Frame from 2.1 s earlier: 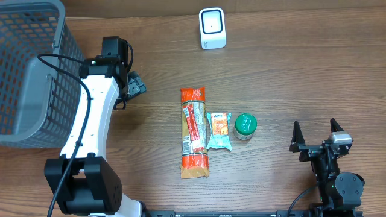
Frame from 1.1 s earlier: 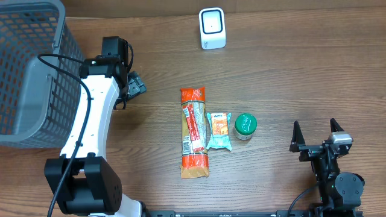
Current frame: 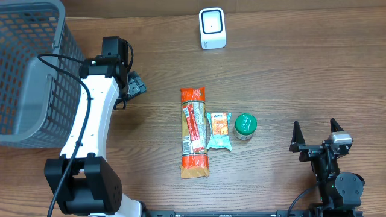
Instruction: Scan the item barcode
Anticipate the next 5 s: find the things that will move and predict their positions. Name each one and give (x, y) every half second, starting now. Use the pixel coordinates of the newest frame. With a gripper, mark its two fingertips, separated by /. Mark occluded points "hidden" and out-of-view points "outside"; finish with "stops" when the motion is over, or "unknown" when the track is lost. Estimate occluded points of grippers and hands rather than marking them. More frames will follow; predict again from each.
right gripper: (296, 121)/(332, 119) (296, 121)/(332, 119) (296, 121)/(331, 119) (292, 122)/(323, 119) (298, 122)/(330, 120) (309, 111)/(345, 114) (299, 96)/(317, 106) (280, 96)/(293, 107) (260, 107)/(279, 115) (239, 118)/(265, 123) (231, 123)/(260, 127)

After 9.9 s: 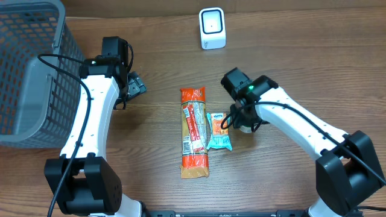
small jar with green lid: (247, 121) (248, 101) hidden hidden hidden (203, 7) hidden hidden (207, 4) (212, 3) (226, 8)
right gripper: (235, 121)/(258, 123) (235, 101)/(261, 103) (235, 75)/(264, 76) (219, 51)/(245, 49) (204, 26)/(225, 22) (198, 9)/(217, 5) (201, 6)/(219, 2) (198, 6)/(217, 3) (200, 8)/(218, 5) (204, 6)/(223, 3) (218, 9)/(237, 9)

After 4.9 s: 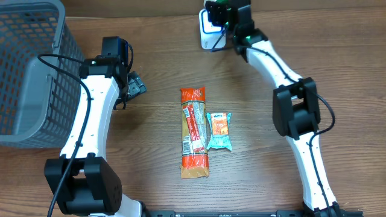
small jar with green lid: (215, 2) (272, 28) (310, 65) (316, 103) (314, 110) stops
right gripper: (206, 5)/(226, 3) (267, 23)/(281, 32) (304, 56)/(321, 69) (305, 95)/(328, 103) (302, 97)/(328, 106) (299, 83)/(330, 92) (277, 82)/(307, 89) (231, 104)/(254, 107) (205, 123)/(228, 123) (203, 131)/(223, 125) (210, 127)/(225, 125)

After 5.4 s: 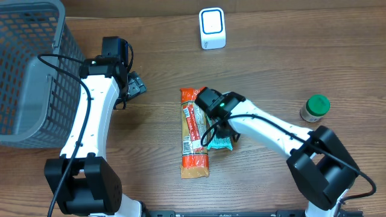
small orange tissue pack: hidden (223, 112) hidden (227, 102) (227, 102) (227, 102) (226, 101) stops
right gripper: (216, 125)/(229, 127) (220, 117)/(233, 119) (221, 112)/(233, 115) (229, 99)/(235, 107) (233, 96)/(238, 104) (234, 96)/(238, 105) (231, 96)/(233, 104) (230, 95)/(231, 103) (234, 90)/(234, 96) (232, 92)/(232, 99) (230, 94)/(230, 101)

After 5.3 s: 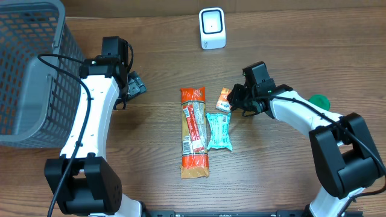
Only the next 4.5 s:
small orange tissue pack: (224, 99) (224, 100) (233, 93) (242, 90) (252, 100) (258, 107) (259, 108) (260, 110) (256, 108) (258, 86)
right gripper: (229, 95)/(229, 102) (229, 97)/(229, 102) (238, 91)/(239, 95) (247, 88)/(248, 91) (258, 99)/(258, 101) (264, 105)/(264, 108) (264, 106)/(265, 109) (265, 107)/(265, 110) (261, 105)/(261, 109) (264, 83)/(264, 87)

